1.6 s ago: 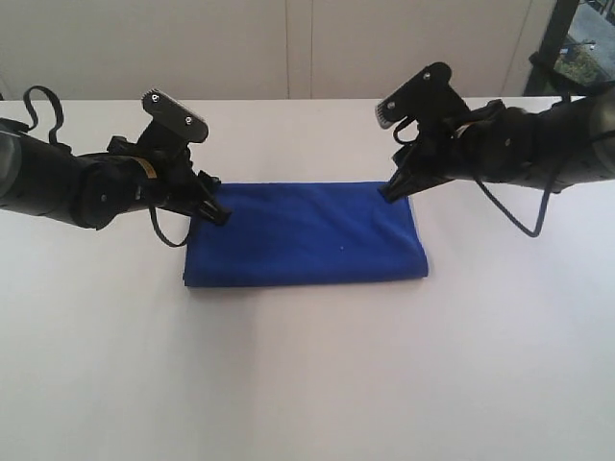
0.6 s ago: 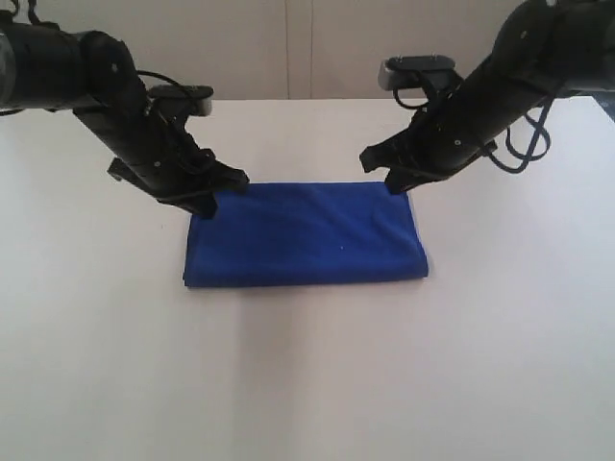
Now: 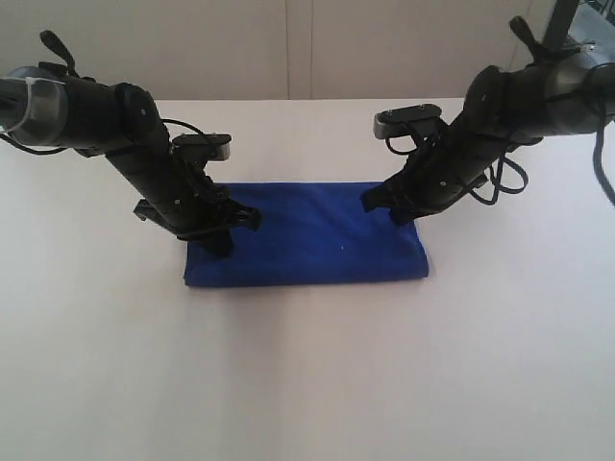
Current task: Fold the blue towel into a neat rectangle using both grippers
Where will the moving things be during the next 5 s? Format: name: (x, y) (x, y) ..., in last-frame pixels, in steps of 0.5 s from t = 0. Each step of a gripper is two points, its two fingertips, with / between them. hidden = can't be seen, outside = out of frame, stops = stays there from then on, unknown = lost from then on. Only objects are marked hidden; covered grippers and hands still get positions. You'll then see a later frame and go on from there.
blue towel: (305, 234) (305, 234) (305, 234) (290, 235) stops
robot's left gripper: (227, 252)/(230, 252) (227, 251)/(230, 251) (224, 250)/(227, 250) (198, 230)/(201, 231) (166, 200)/(170, 200) (49, 213)/(53, 212) outside outside outside stops
robot's right gripper: (394, 221)/(394, 221) (404, 228)/(404, 228) (413, 190)/(413, 190) (423, 175)/(424, 175) (462, 203)/(462, 203) (581, 198)/(582, 198) outside outside outside outside outside

